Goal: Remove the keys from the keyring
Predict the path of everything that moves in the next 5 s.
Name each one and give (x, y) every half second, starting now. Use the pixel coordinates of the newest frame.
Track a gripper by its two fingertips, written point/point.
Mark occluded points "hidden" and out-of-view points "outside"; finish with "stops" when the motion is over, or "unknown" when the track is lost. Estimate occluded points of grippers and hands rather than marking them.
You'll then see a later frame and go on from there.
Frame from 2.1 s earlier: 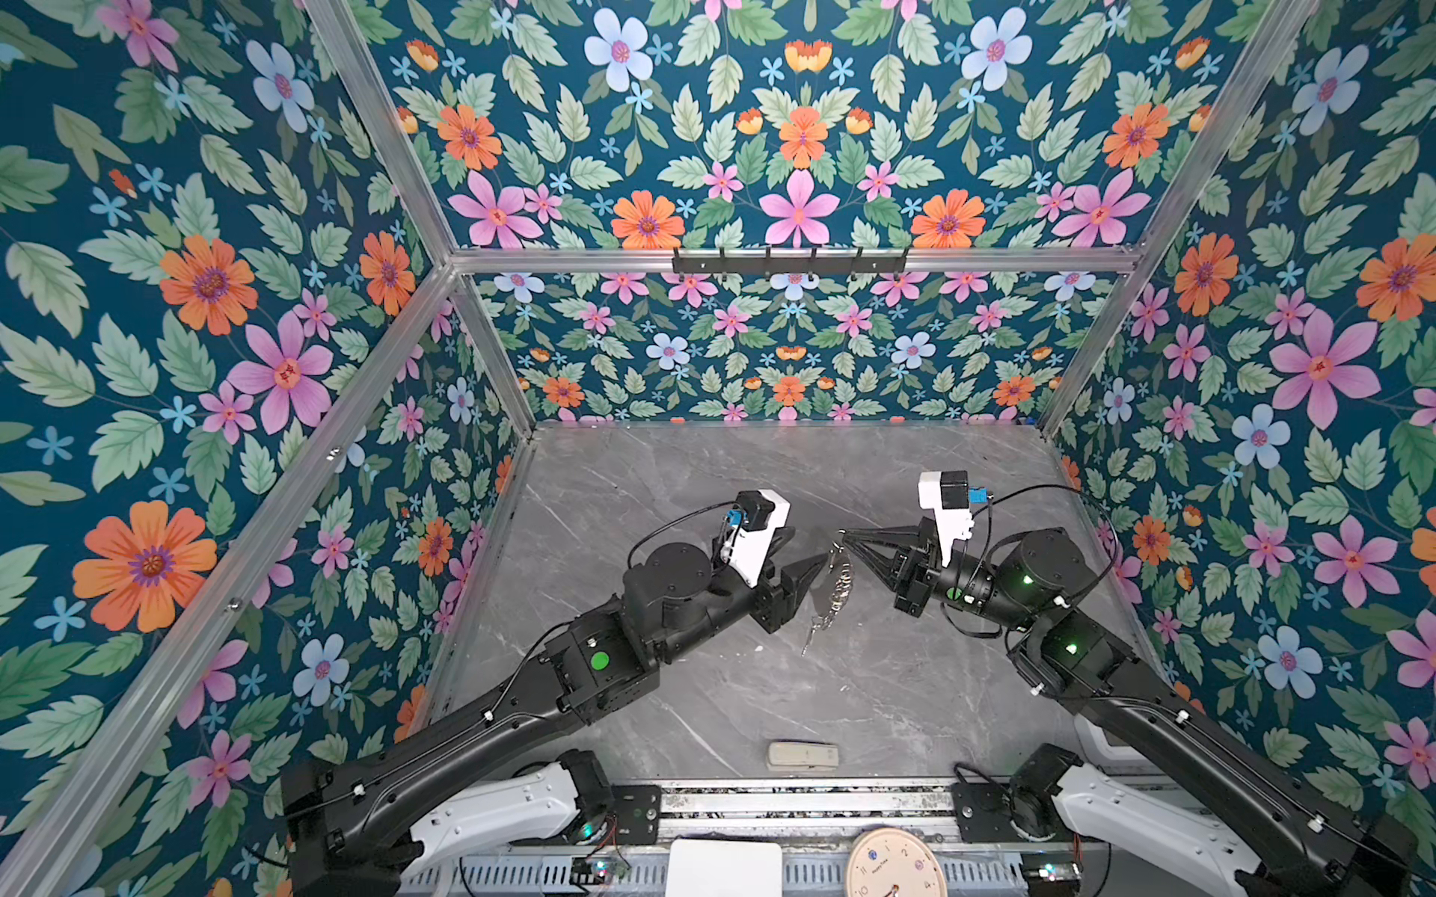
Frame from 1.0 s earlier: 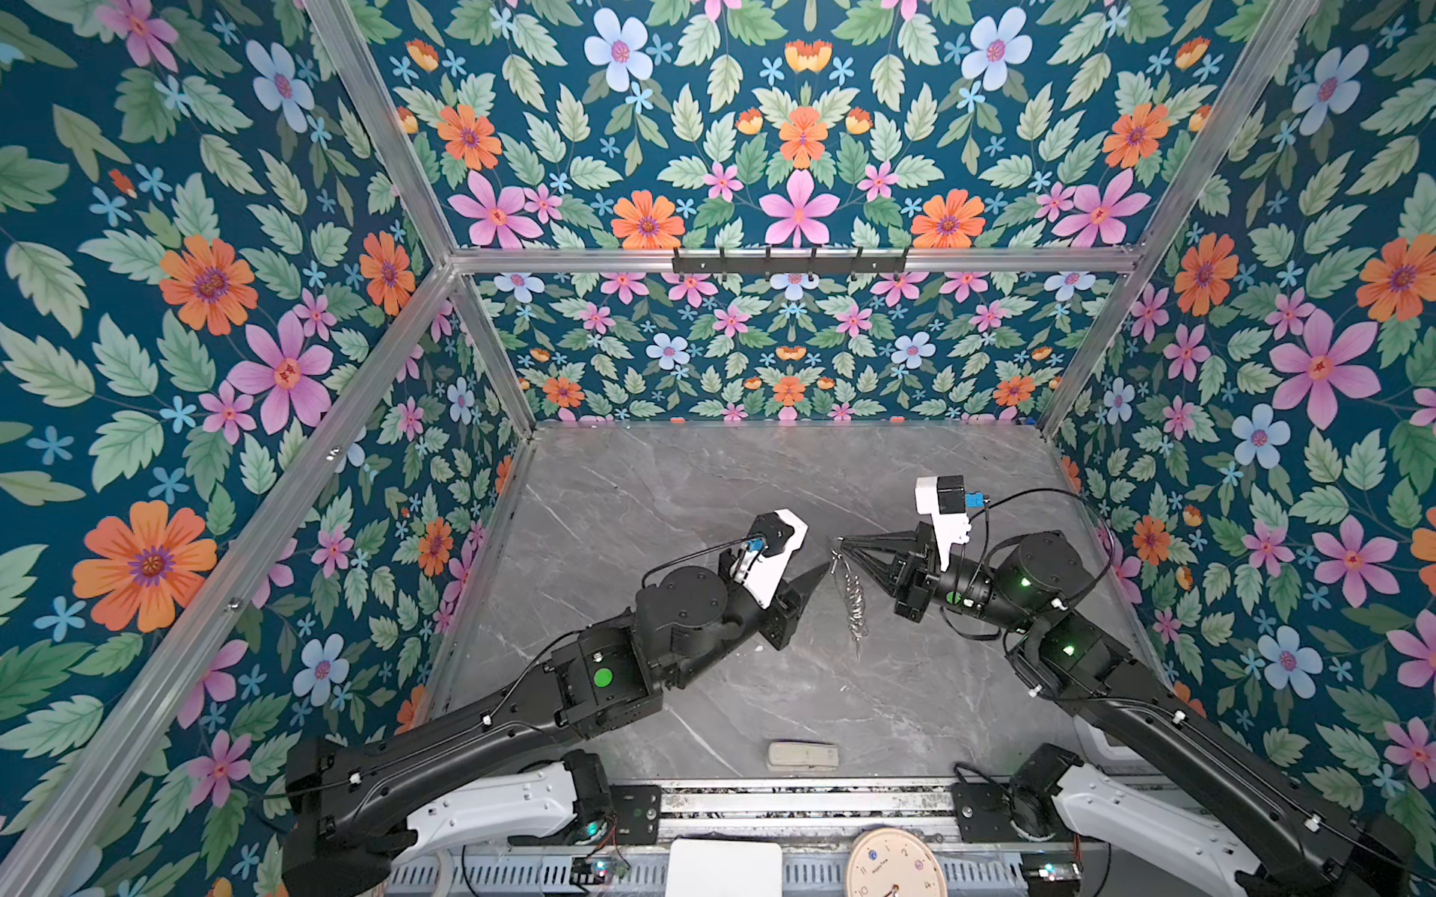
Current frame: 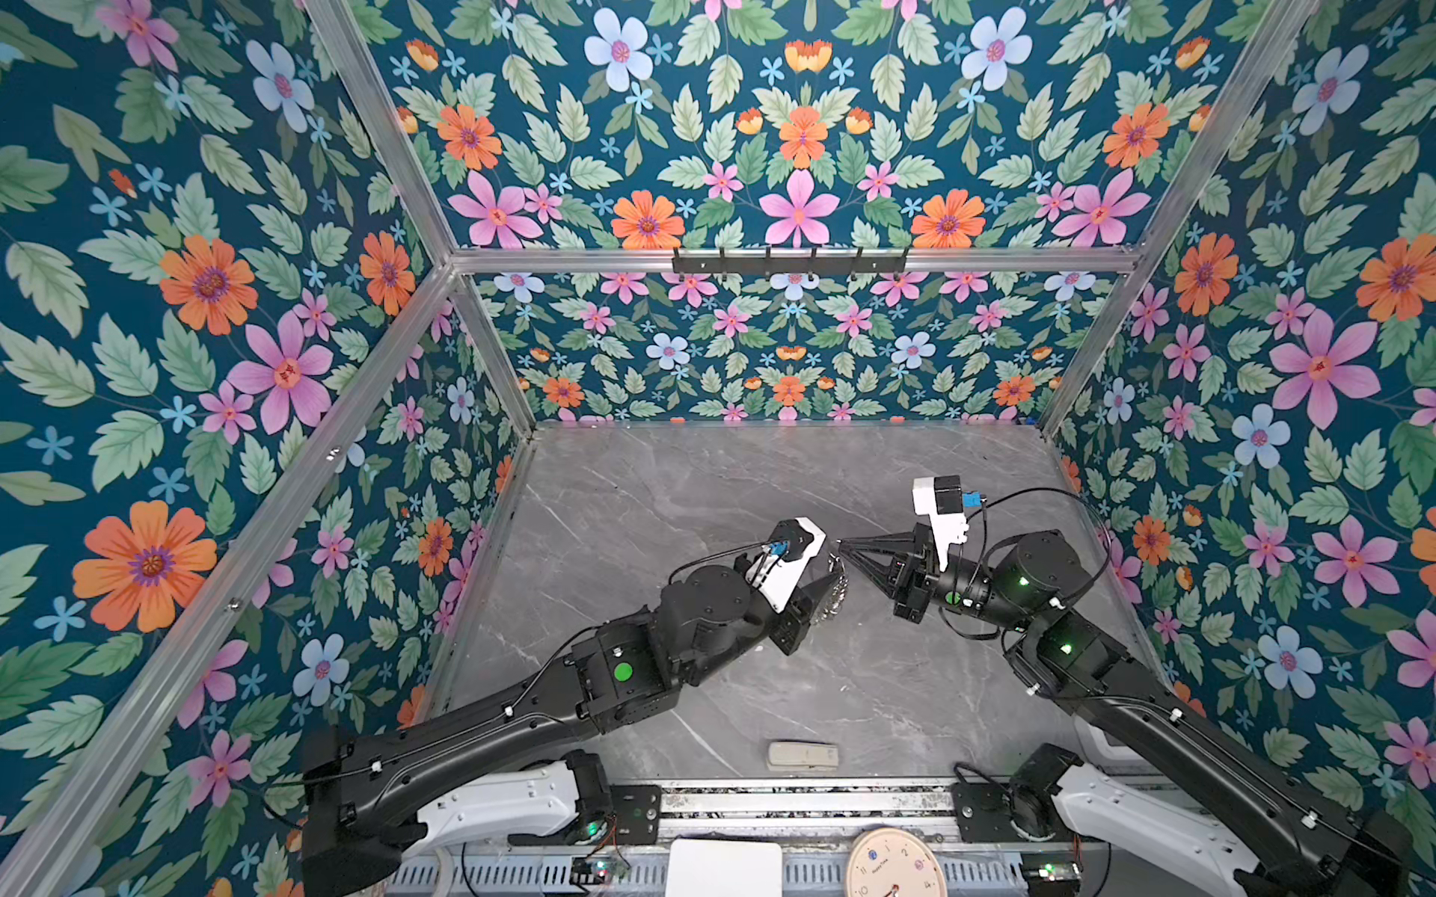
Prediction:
metal keyring with keys: (830, 590) (848, 594) (823, 590) (844, 589) (838, 588) (814, 592) (807, 588) (833, 599) (838, 623) (843, 619) (826, 610)
robot's left gripper: (817, 557)/(836, 575) (826, 560)/(835, 568) (831, 563)/(831, 563) (824, 562)/(824, 562) (815, 556)/(815, 556) (808, 553)/(808, 553) (800, 544)/(800, 544) (827, 561)/(827, 561) (839, 577)/(839, 577) (834, 576)/(834, 576) (830, 568)/(830, 568)
robot's right gripper: (841, 545)/(841, 545) (841, 546)/(841, 545) (840, 545)/(840, 545) (845, 542)/(846, 541) (844, 547)/(844, 546) (843, 549)/(843, 548) (849, 545)/(849, 545) (840, 569)/(845, 550) (841, 585)/(843, 564) (842, 577)/(842, 576) (842, 573)/(842, 573)

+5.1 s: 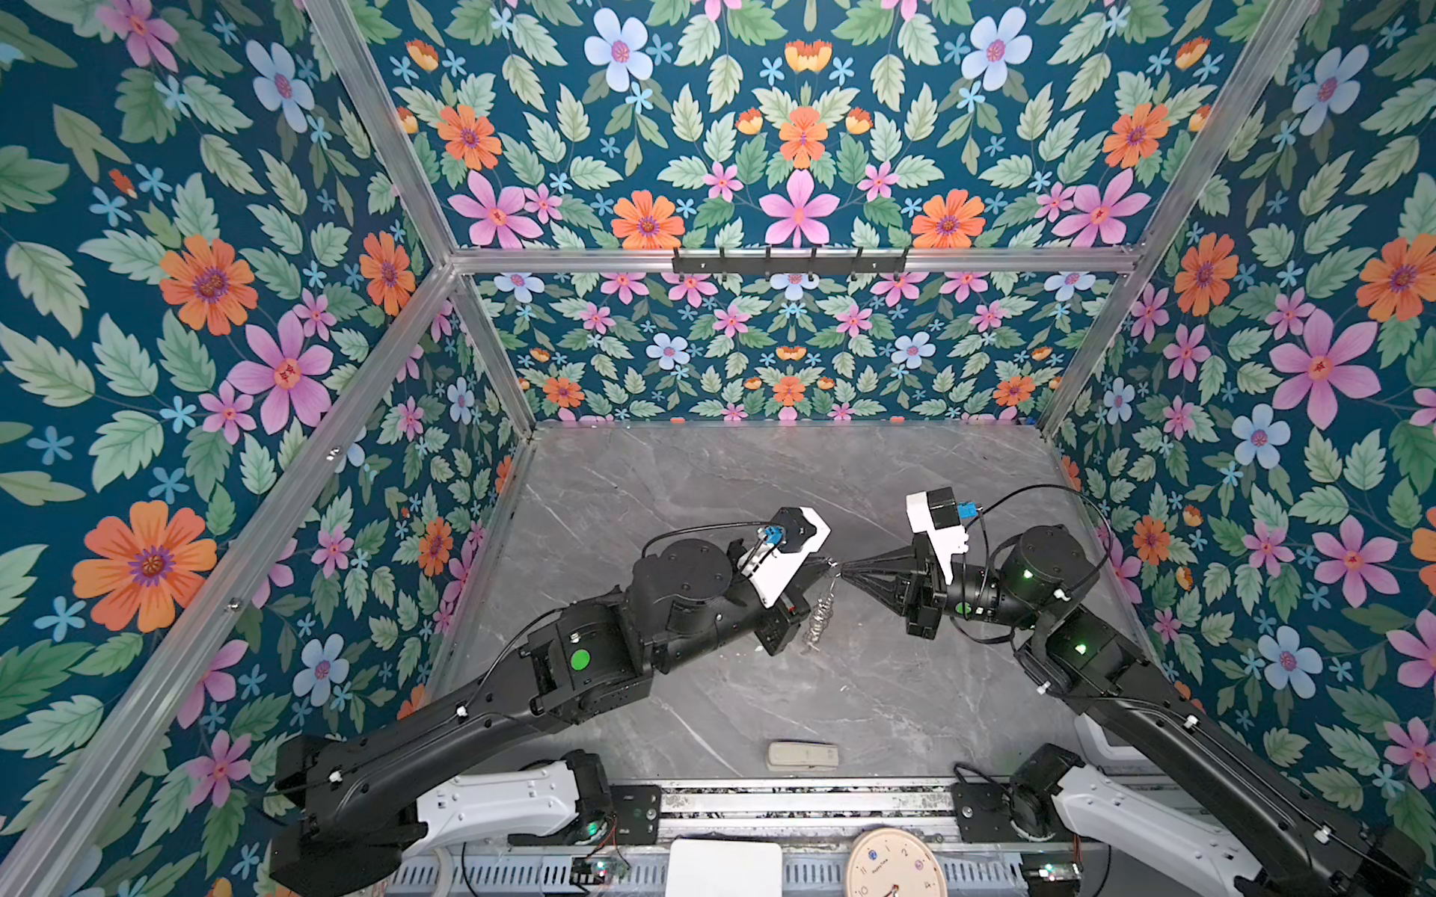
metal keyring with keys: (821, 608) (824, 601) (831, 599) (836, 606) (840, 592) (835, 597) (836, 598) (839, 599) (840, 613) (841, 630) (841, 628)
robot's left gripper: (829, 565)/(829, 565) (836, 554)/(836, 554) (844, 552)/(854, 566) (815, 526)/(833, 545) (833, 552)/(851, 572) (846, 560)/(849, 564) (846, 560)/(846, 560) (841, 559)/(841, 559) (851, 587)/(851, 587) stops
robot's right gripper: (843, 570)/(843, 569) (843, 562)/(843, 561) (839, 570)/(839, 570) (842, 564)/(842, 563) (844, 556)/(844, 556) (846, 557)/(847, 557) (846, 557)/(846, 557) (856, 594)/(859, 574) (865, 591)/(870, 569) (856, 592)/(856, 577) (853, 587)/(853, 582)

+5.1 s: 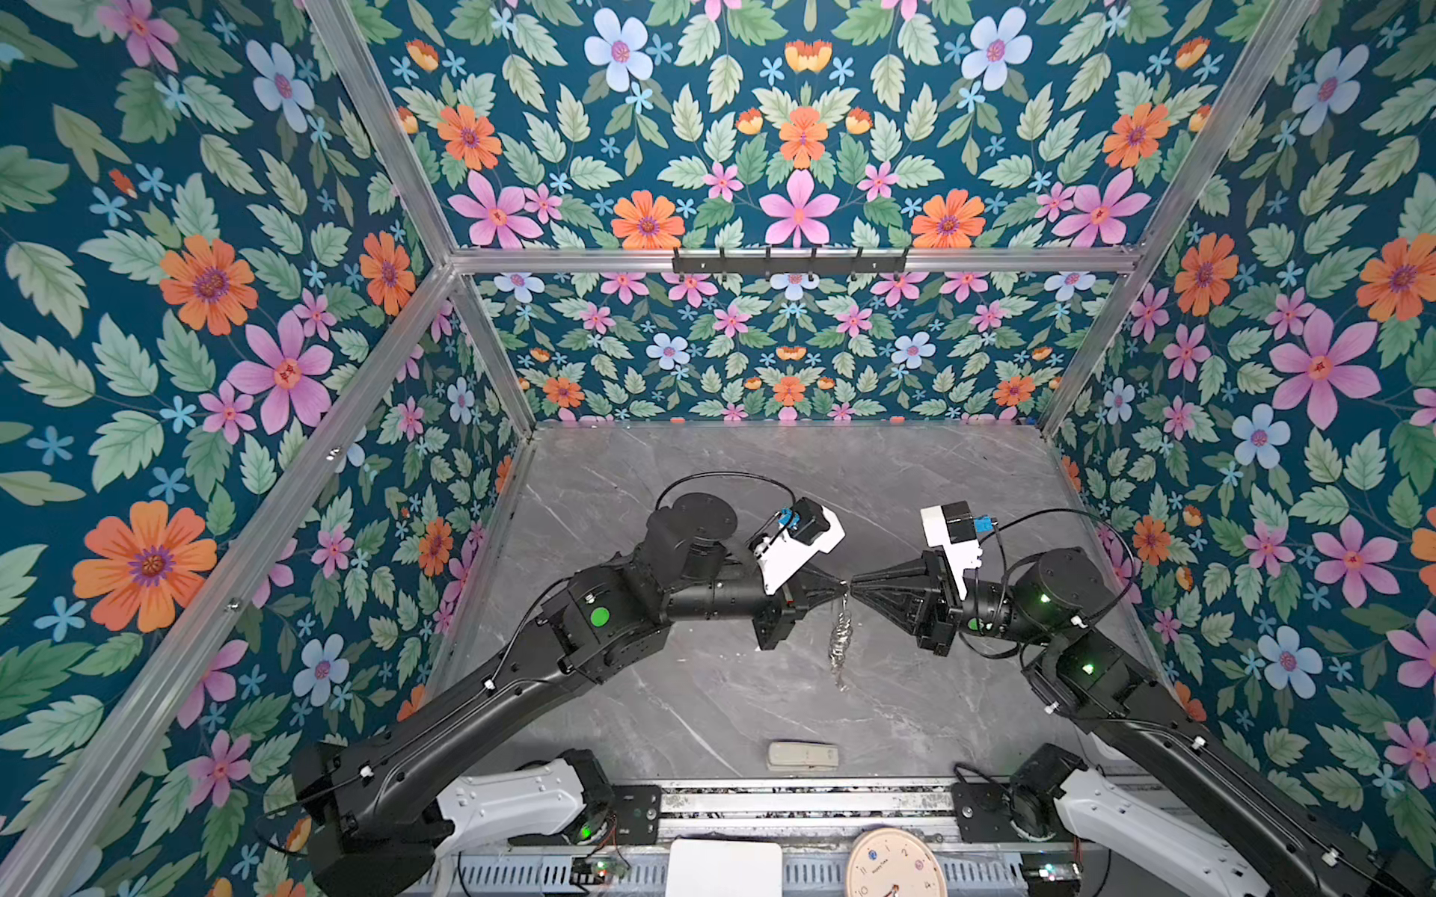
robot's right gripper: (853, 587)/(852, 582) (851, 588)/(850, 581) (847, 582)/(847, 581) (857, 573)/(857, 573) (859, 582)/(859, 581) (858, 581)/(858, 580) (856, 582)/(857, 580) (888, 593)/(897, 571) (882, 605)/(887, 582) (875, 607)/(876, 584) (871, 607)/(869, 584)

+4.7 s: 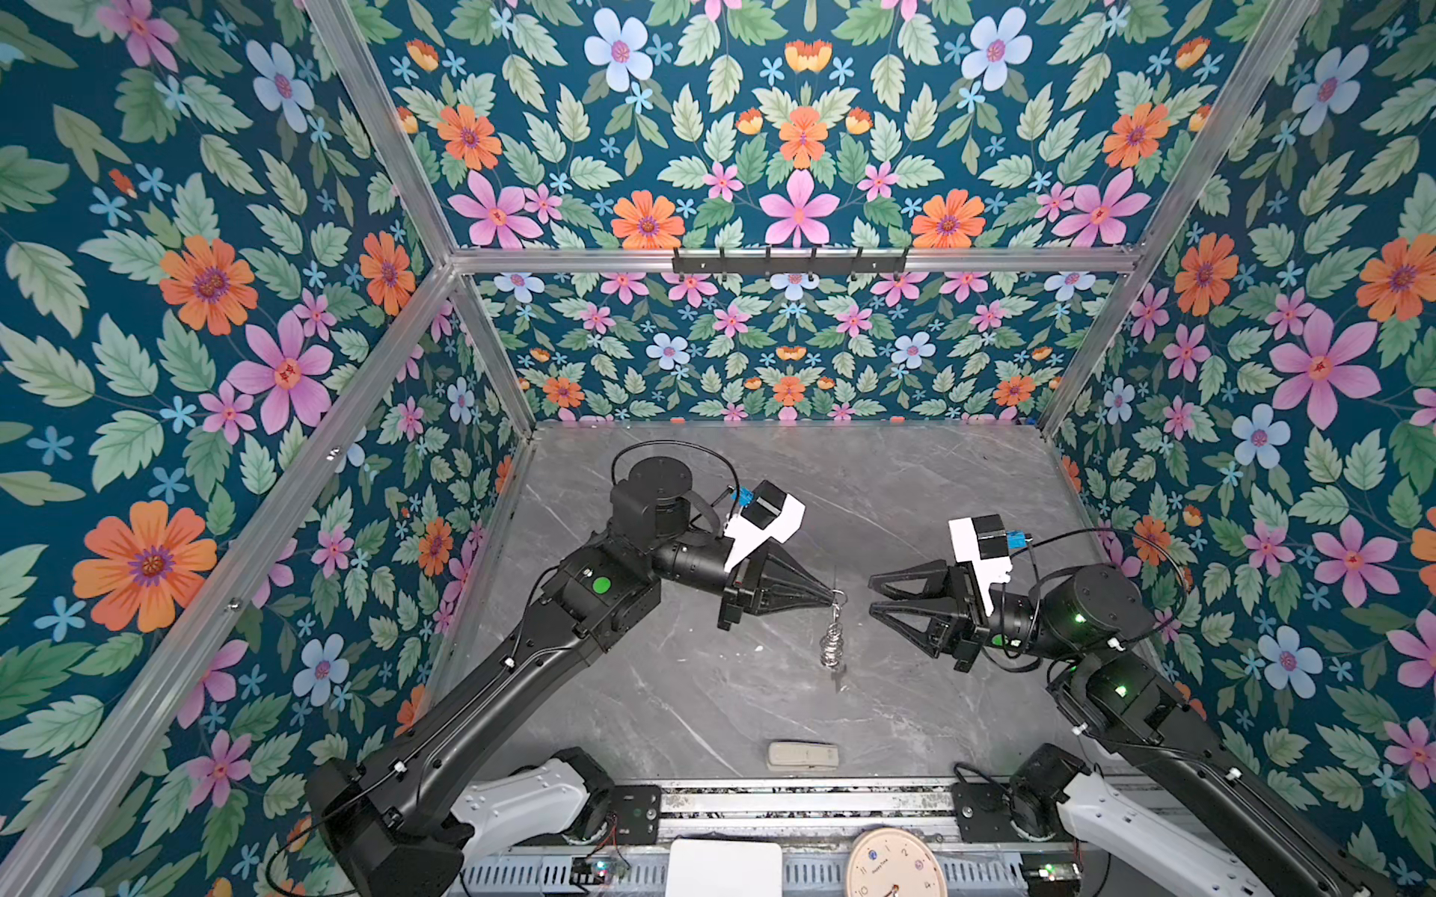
robot's right gripper: (872, 605)/(871, 582) (869, 607)/(865, 584) (860, 600)/(854, 577) (845, 596)/(842, 583) (842, 585)/(842, 584) (844, 580)/(844, 579) (850, 588)/(848, 571) (857, 601)/(854, 581) (840, 611)/(837, 586) (834, 609)/(831, 591) (833, 611)/(830, 595)

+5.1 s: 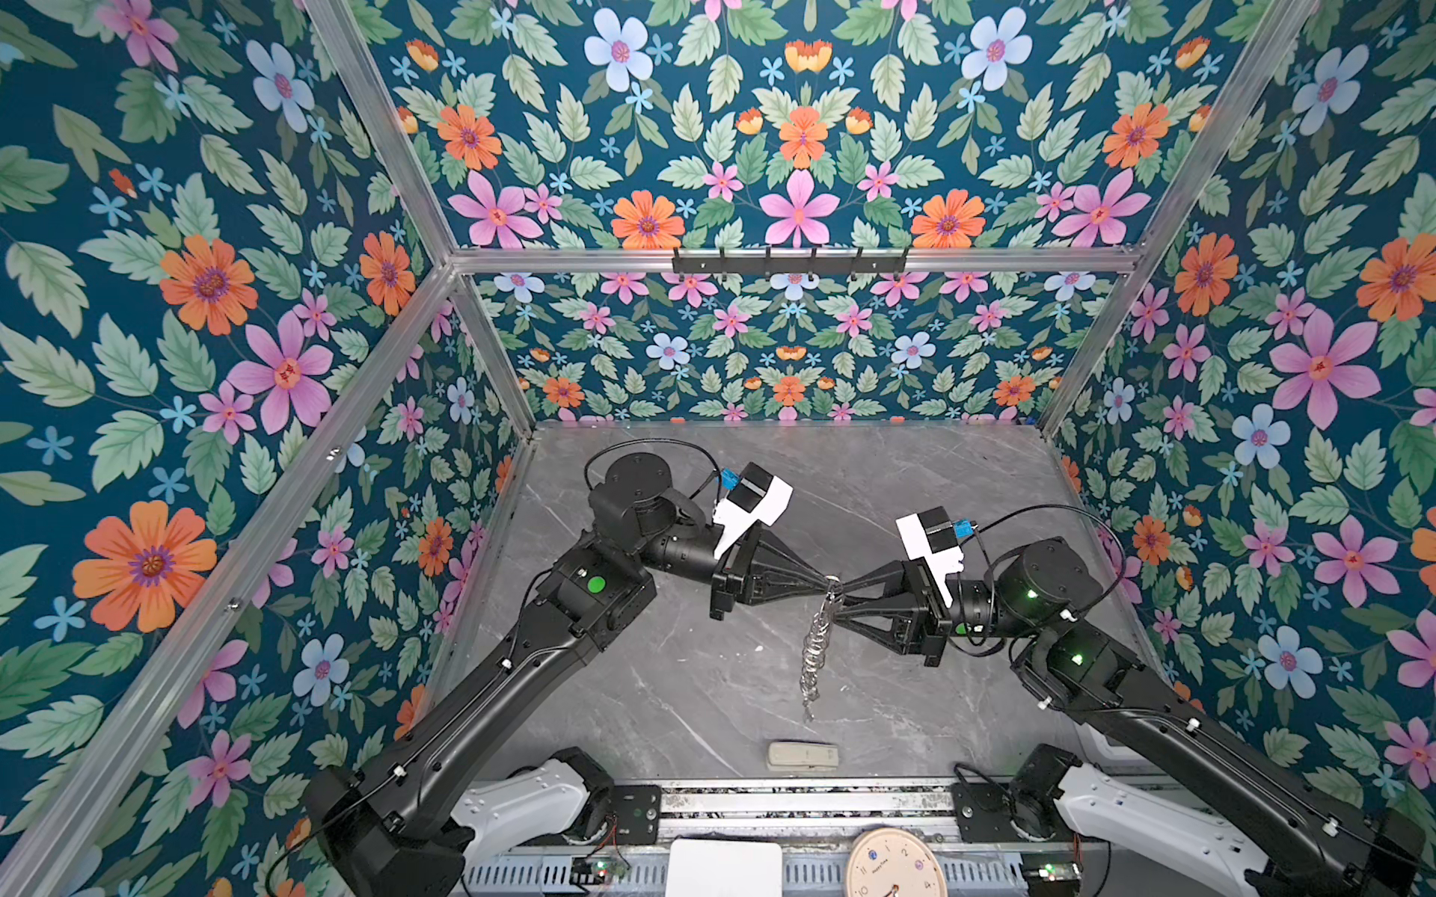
metal keyring with keys: (817, 641) (820, 638) (820, 623) (809, 625) (808, 622) (824, 616) (809, 616) (803, 608) (801, 614) (819, 608) (812, 599)

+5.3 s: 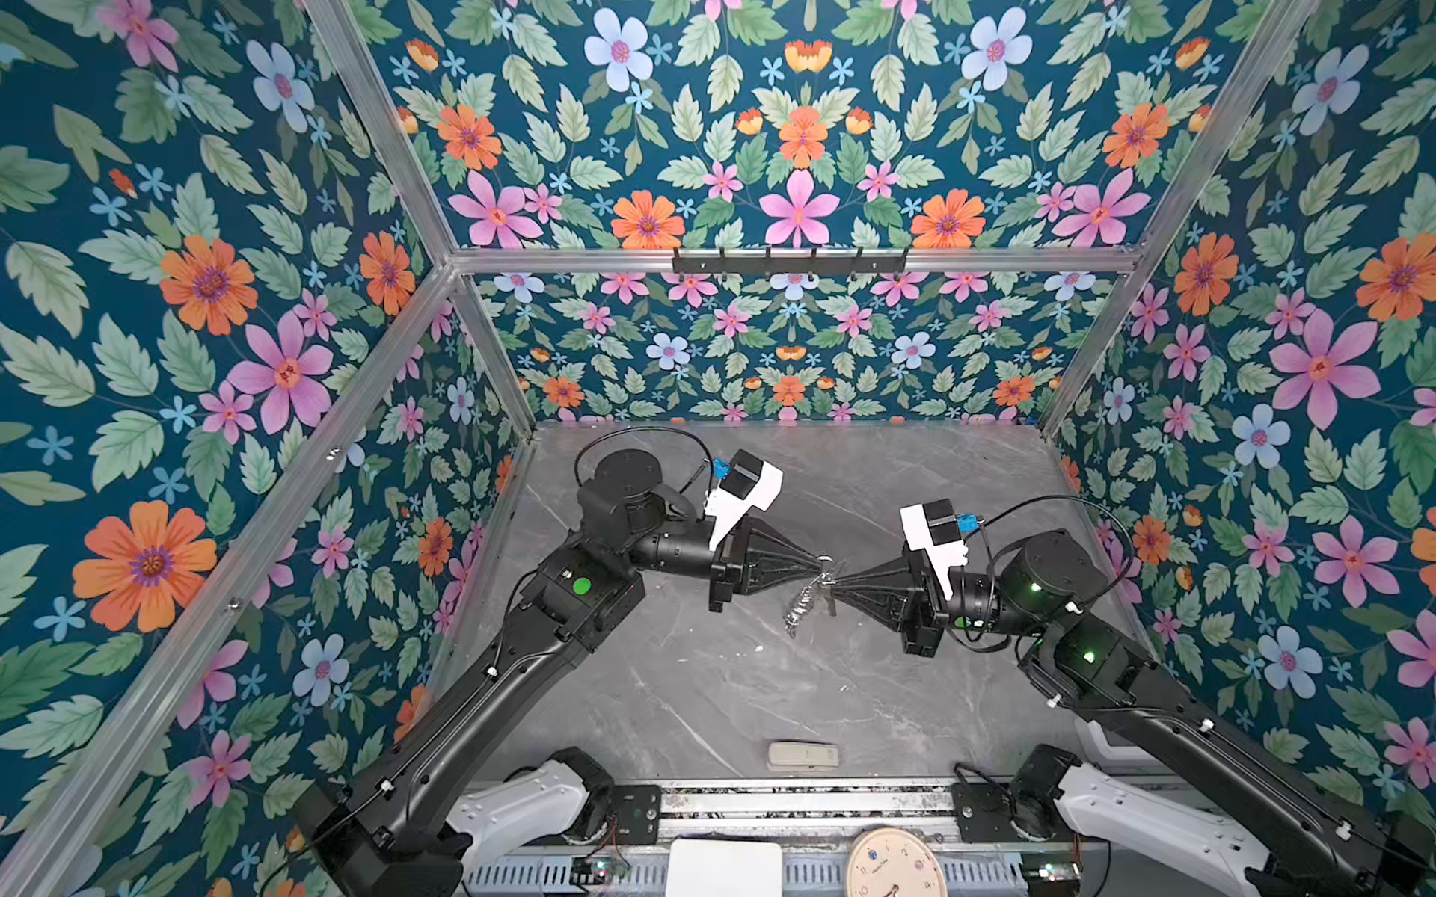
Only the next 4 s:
metal keyring with keys: (808, 594) (810, 600) (808, 608) (811, 620) (816, 599) (819, 621) stops
robot's right gripper: (832, 587)/(832, 586) (837, 584)/(838, 583) (844, 584)/(844, 583) (850, 580)/(850, 579) (854, 574)/(854, 573) (854, 567)/(854, 566) (844, 558)/(845, 557) stops

